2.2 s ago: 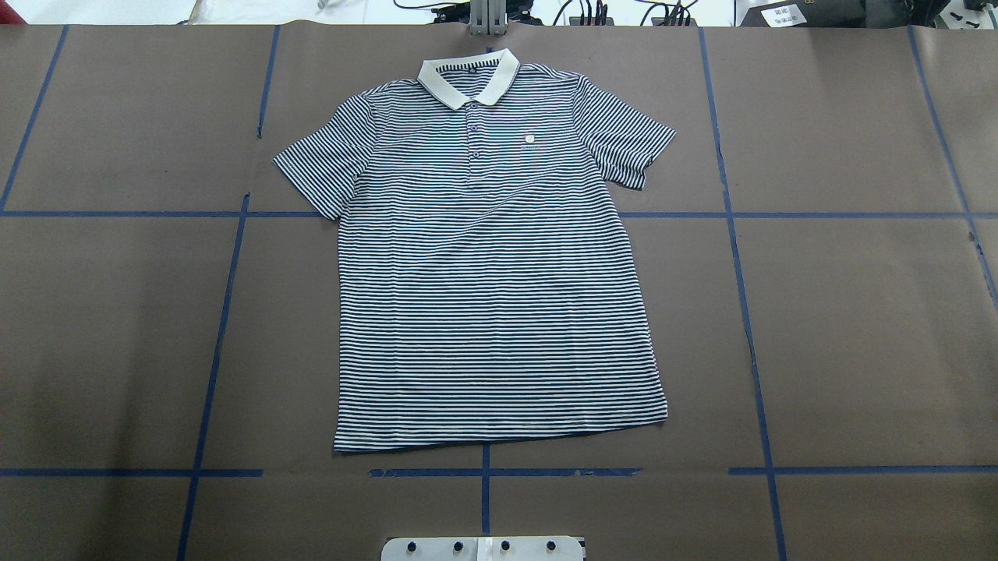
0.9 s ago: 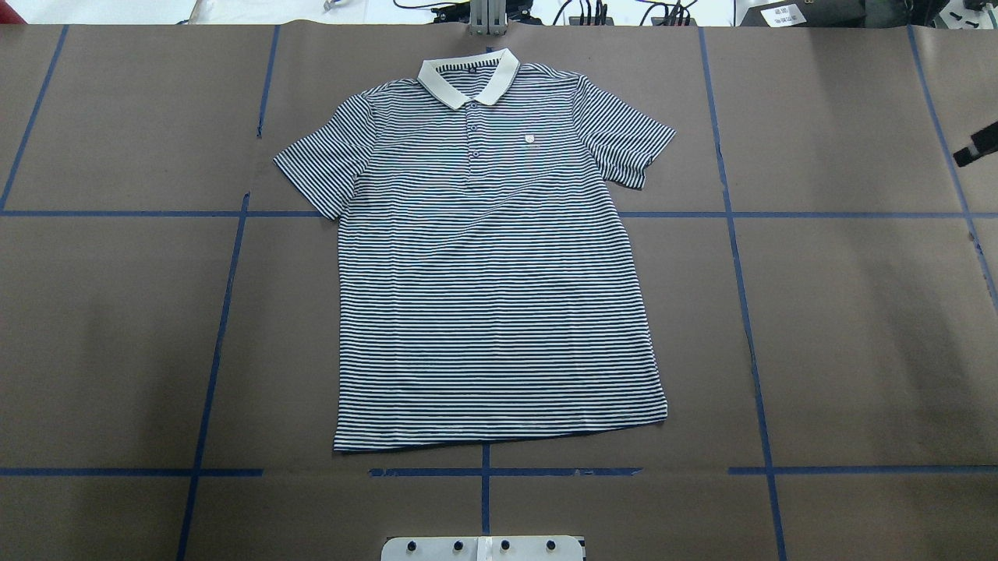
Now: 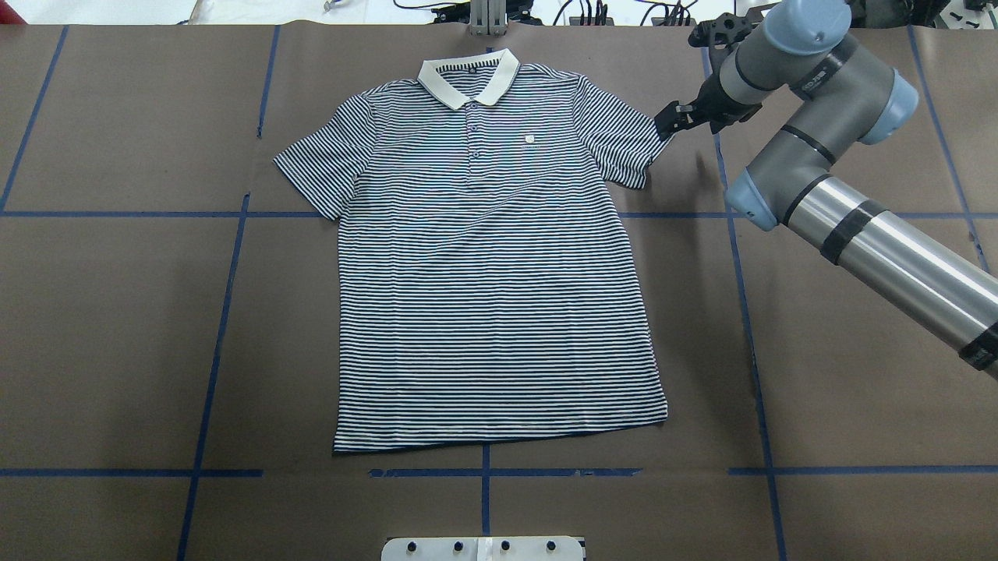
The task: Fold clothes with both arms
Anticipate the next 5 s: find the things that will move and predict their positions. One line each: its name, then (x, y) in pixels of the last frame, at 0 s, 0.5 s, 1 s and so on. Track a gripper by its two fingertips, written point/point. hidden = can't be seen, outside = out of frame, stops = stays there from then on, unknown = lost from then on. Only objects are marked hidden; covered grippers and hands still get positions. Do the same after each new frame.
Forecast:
robot's left gripper: outside outside outside outside outside outside outside outside outside (48, 81)/(103, 86) (201, 139)/(254, 129)
robot's right gripper: (657, 137)/(704, 130) (645, 133)/(693, 126) (648, 138)/(693, 131) (652, 138)/(683, 133) (658, 132)/(660, 131) (624, 122)/(625, 121) (578, 122)/(579, 122) (531, 121)/(534, 120) (511, 123)/(546, 115) (539, 99)/(591, 93) (628, 99)/(684, 88)

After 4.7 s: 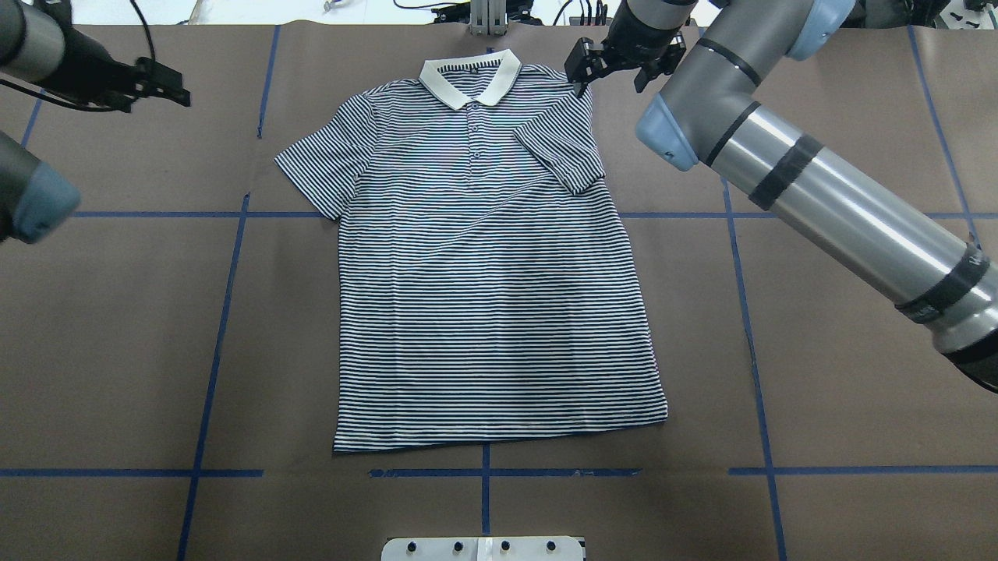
robot's left gripper: (130, 106)/(185, 102) (228, 153)/(280, 143) (256, 168)/(307, 160) (261, 167)/(311, 161) (268, 163)/(307, 158) (296, 153)/(303, 152) (340, 123)/(341, 123) (396, 129)/(397, 129) (415, 130)/(421, 127) (410, 144)/(456, 124) (368, 178)/(424, 162)
robot's right gripper: (579, 95)/(634, 90) (655, 105)/(711, 90) (660, 112)/(715, 98) (656, 118)/(711, 103) (655, 118)/(711, 103) (656, 120)/(712, 105) (659, 124)/(714, 110) (658, 125)/(713, 110) (658, 126)/(712, 111) (659, 140)/(714, 126) (656, 239)/(716, 231)

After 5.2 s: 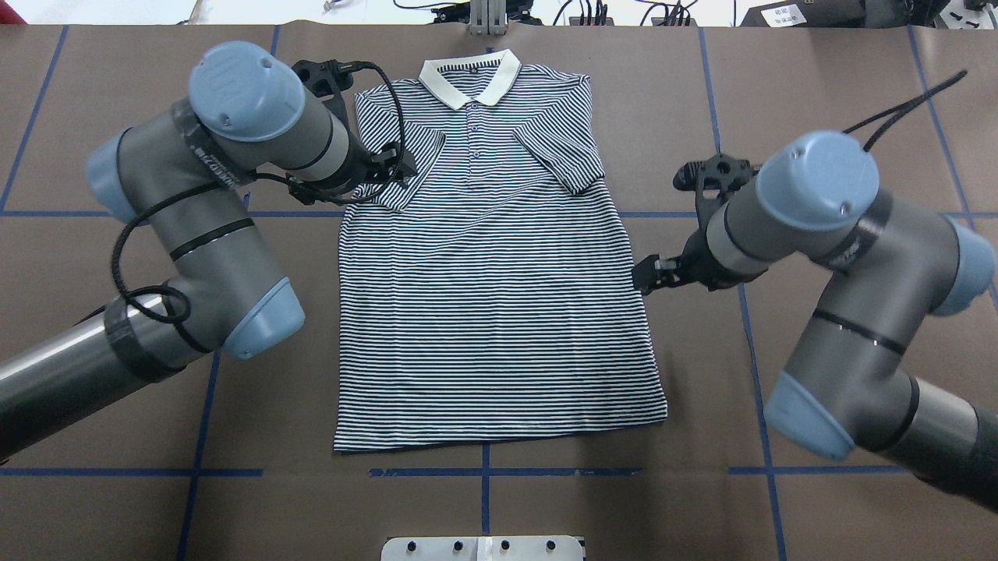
robot's left gripper: (346, 196)/(404, 181) (315, 239)/(376, 225) (316, 247)/(378, 233) (317, 248)/(379, 234) (320, 248)/(381, 234) (320, 248)/(382, 234) (321, 248)/(382, 234) (321, 247)/(383, 234) (318, 259)/(379, 243) (326, 382)/(383, 353) (333, 457)/(389, 423)
robot's right gripper: (646, 286)/(707, 281) (628, 388)/(686, 387) (630, 412)/(690, 410) (628, 413)/(684, 411) (635, 405)/(684, 404) (638, 405)/(684, 404) (640, 411)/(681, 411) (658, 412)/(660, 412) (654, 405)/(655, 405) stops

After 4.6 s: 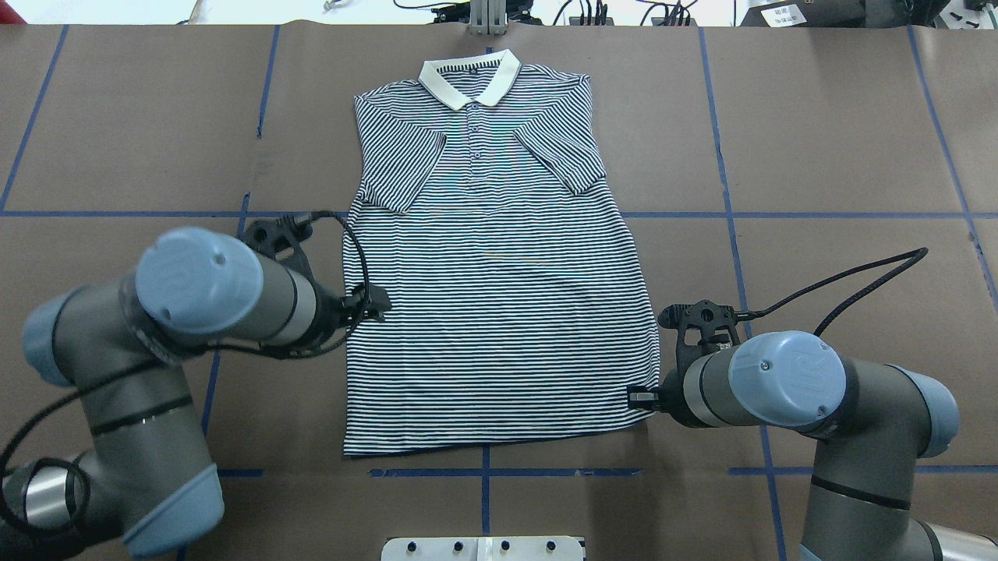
striped polo shirt: (491, 265) (491, 265) (491, 265) (491, 265) (491, 265) (491, 266) (487, 324) (488, 359) (487, 325) (486, 286) (483, 257)
robot's left gripper: (328, 404)/(385, 373) (333, 459)/(388, 425) (326, 462)/(380, 430) (331, 461)/(376, 433) (357, 448)/(360, 446) (357, 447)/(358, 446) (352, 497)/(353, 497) (326, 540)/(328, 540) (323, 463)/(325, 463) (325, 347)/(326, 347) (318, 229)/(319, 229)
robot's right gripper: (649, 401)/(651, 401) (648, 401)/(650, 401) (647, 401)/(649, 401) (648, 400)/(649, 400) (648, 400)/(650, 400) (654, 403)/(656, 403) (655, 473)/(657, 473) (667, 514)/(669, 514) (633, 406)/(635, 406) (621, 289)/(622, 289) (613, 200)/(615, 201)

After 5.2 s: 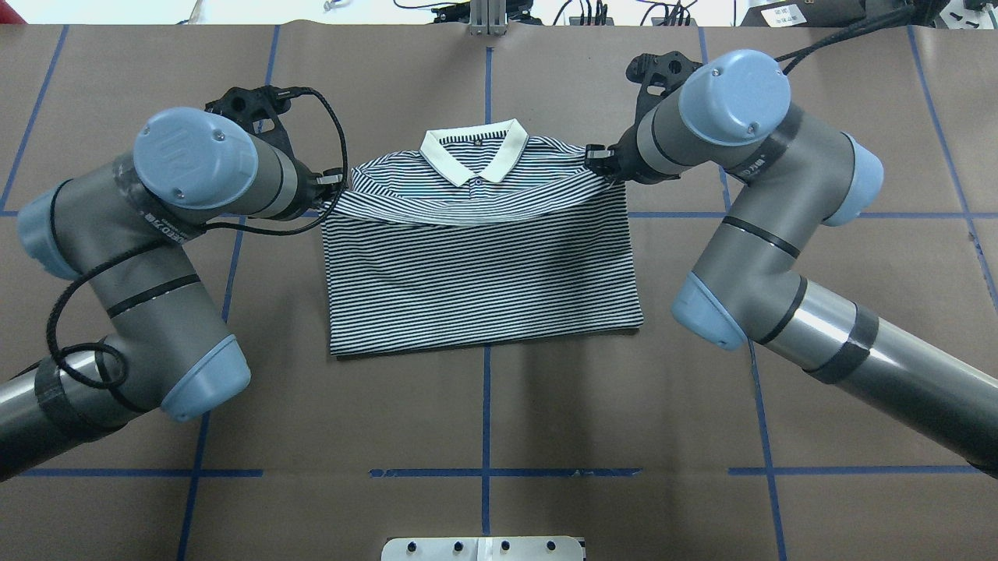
robot's left gripper: (318, 201)/(319, 201) (317, 164)/(318, 164) (319, 160)/(320, 159) (330, 156)/(331, 155) (331, 155)/(344, 150) (311, 160)/(364, 139) (314, 158)/(369, 135) stops
robot's right gripper: (609, 176)/(611, 176) (607, 143)/(608, 143) (604, 133)/(606, 134) (595, 129)/(597, 129) (585, 132)/(613, 137) (577, 151)/(629, 163) (599, 226)/(651, 239) (599, 278)/(651, 288) (600, 286)/(643, 295) (621, 292)/(624, 293) (658, 338)/(659, 338)

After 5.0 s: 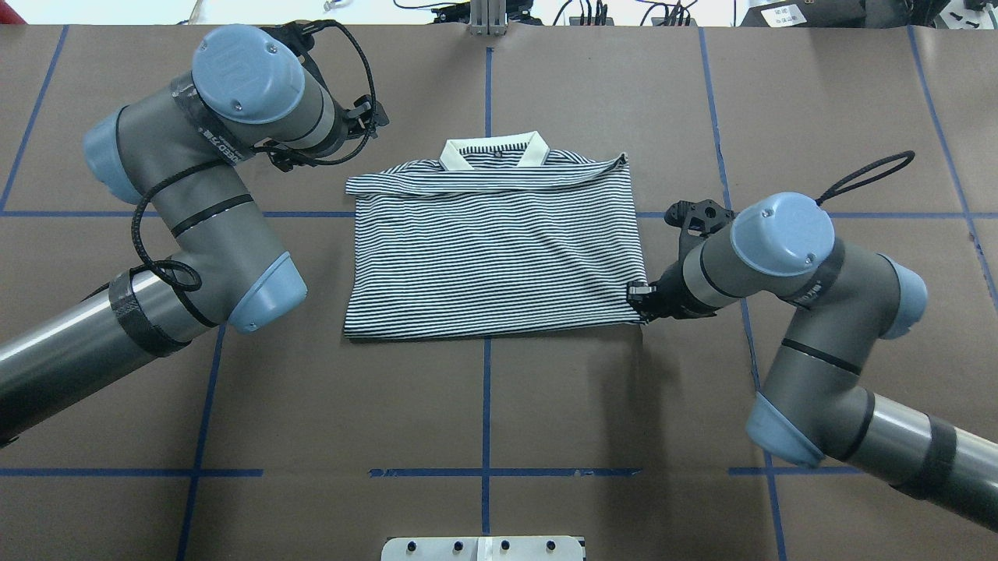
striped polo shirt: (496, 243) (567, 340) (589, 393) (589, 393) (589, 393) (589, 393) (589, 393) (589, 393) (589, 392) (562, 380) (537, 363)
robot's left gripper: (316, 159)/(372, 134) (318, 160)/(373, 134) (329, 176)/(384, 151) (376, 300)/(430, 269) (396, 404)/(444, 366) (396, 416)/(440, 379) (391, 395)/(431, 361) (393, 393)/(428, 364) (409, 376)/(410, 375) (385, 322)/(385, 321) (375, 234)/(376, 233)
robot's right gripper: (662, 347)/(663, 347) (687, 484)/(688, 484) (677, 554)/(693, 556) (638, 466)/(697, 479) (622, 399)/(684, 418) stops

